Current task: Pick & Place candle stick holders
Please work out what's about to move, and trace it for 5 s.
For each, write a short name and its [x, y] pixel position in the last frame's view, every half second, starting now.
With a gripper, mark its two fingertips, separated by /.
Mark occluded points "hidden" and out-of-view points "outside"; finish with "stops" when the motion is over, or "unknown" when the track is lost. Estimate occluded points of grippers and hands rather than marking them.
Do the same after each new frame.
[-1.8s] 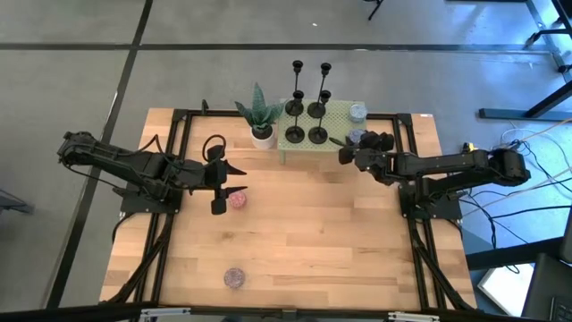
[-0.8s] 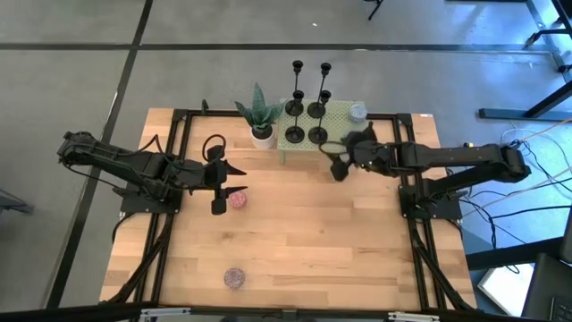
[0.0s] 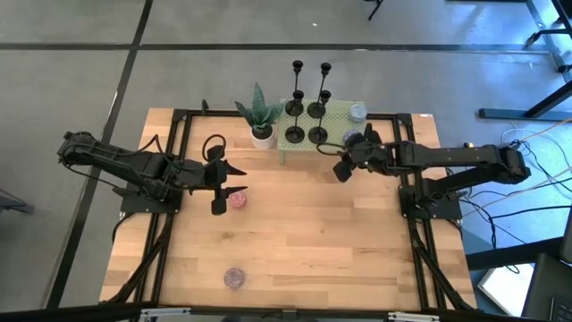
pink candle tin: [237, 199] [237, 199] [237, 199] [237, 199] [237, 199] [237, 199] [237, 199] [237, 199] [240, 200] [260, 199] [278, 195]
robot's left gripper: [246, 174]/[247, 186] [246, 174]/[247, 186] [246, 174]/[247, 186] [243, 183]/[243, 194] [246, 184]/[246, 199] [244, 184]/[244, 201] [240, 187]/[240, 205] [237, 188]/[237, 205] [239, 190]/[238, 205] [266, 192]/[263, 209] [280, 184]/[279, 202]
robot's right gripper: [338, 152]/[342, 148] [343, 148]/[346, 145] [342, 146]/[346, 143] [323, 163]/[325, 158] [314, 166]/[316, 159] [306, 172]/[306, 159] [296, 186]/[297, 169] [296, 187]/[297, 170] [296, 187]/[299, 172] [299, 200]/[306, 192] [287, 198]/[293, 194]

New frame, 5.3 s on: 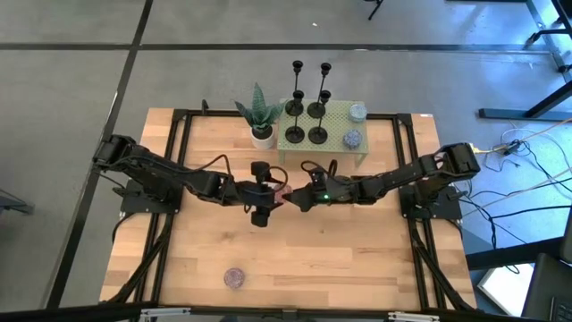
pink candle tin: [282, 193] [282, 193] [282, 194] [282, 196] [284, 196] [295, 192] [325, 175] [333, 165] [336, 157] [339, 148] [340, 144]
robot's left gripper: [283, 184]/[282, 202] [283, 183]/[282, 202] [285, 185]/[281, 203] [291, 188]/[286, 206] [280, 181]/[279, 200] [256, 169]/[259, 191] [253, 169]/[255, 191] stops
robot's right gripper: [282, 196]/[288, 193] [283, 193]/[287, 190] [283, 194]/[287, 191] [283, 194]/[287, 191] [283, 200]/[285, 195] [299, 196]/[298, 190] [329, 177]/[334, 171] [339, 163]/[347, 161] [339, 156]/[344, 156] [338, 150]/[344, 151] [338, 146]/[345, 147]

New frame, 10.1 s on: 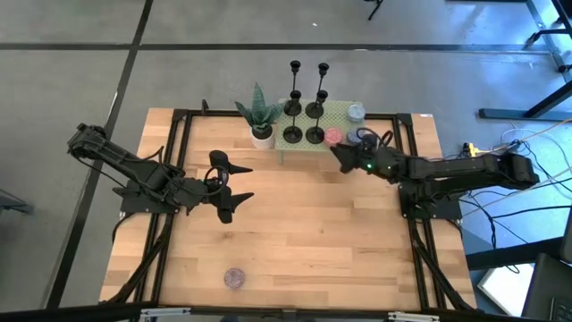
robot's right gripper: [331, 147]/[337, 145] [329, 156]/[328, 150] [335, 168]/[335, 168] [348, 159]/[348, 159] [339, 159]/[339, 159] [333, 151]/[333, 151] [332, 139]/[332, 139] [338, 138]/[338, 137] [350, 128]/[350, 127] [355, 128]/[355, 128] [366, 121]/[367, 121]

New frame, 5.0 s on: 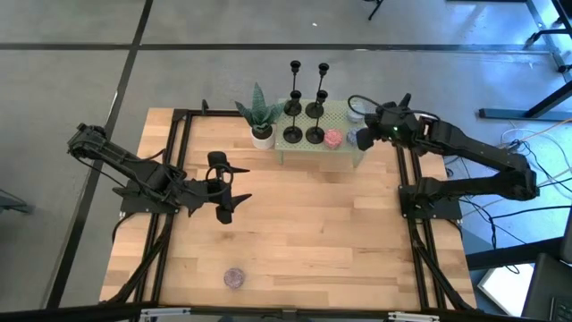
light blue candle tin: [356, 113] [356, 113] [354, 113] [350, 114] [345, 114] [342, 115] [341, 114] [340, 113] stops
robot's right gripper: [366, 122]/[366, 122] [372, 111]/[372, 111] [365, 112]/[365, 112] [354, 110]/[354, 110] [353, 104]/[353, 104] [358, 114]/[359, 113] [351, 118]/[351, 117] [348, 115]/[348, 115] [344, 117]/[344, 117] stops

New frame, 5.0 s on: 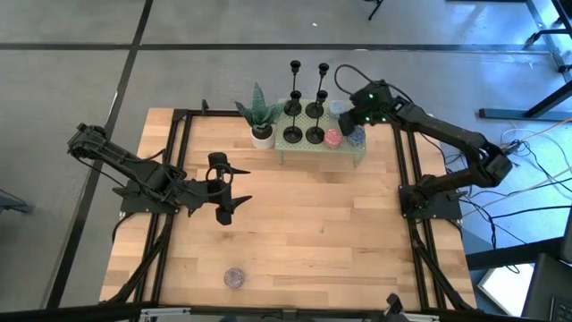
purple patterned candle tin: [234, 278] [234, 278] [234, 278] [234, 278] [234, 278] [234, 278] [234, 278] hidden hidden [291, 210] [292, 208]
robot's left gripper: [250, 173]/[251, 195] [250, 173]/[251, 195] [249, 178]/[251, 200] [249, 223]/[242, 244] [251, 234]/[245, 254] [244, 252]/[239, 271] [239, 264]/[234, 284] [236, 267]/[230, 286] [256, 235]/[251, 253] [284, 203]/[284, 222] [293, 193]/[295, 212]
robot's right gripper: [341, 116]/[341, 116] [347, 111]/[347, 111] [365, 139]/[365, 139] [339, 178]/[338, 178] [322, 187]/[322, 177] [309, 193]/[308, 174] [310, 197]/[307, 178] [310, 213]/[306, 195] [299, 208]/[300, 195] [294, 211]/[297, 202] [292, 209]/[296, 200]

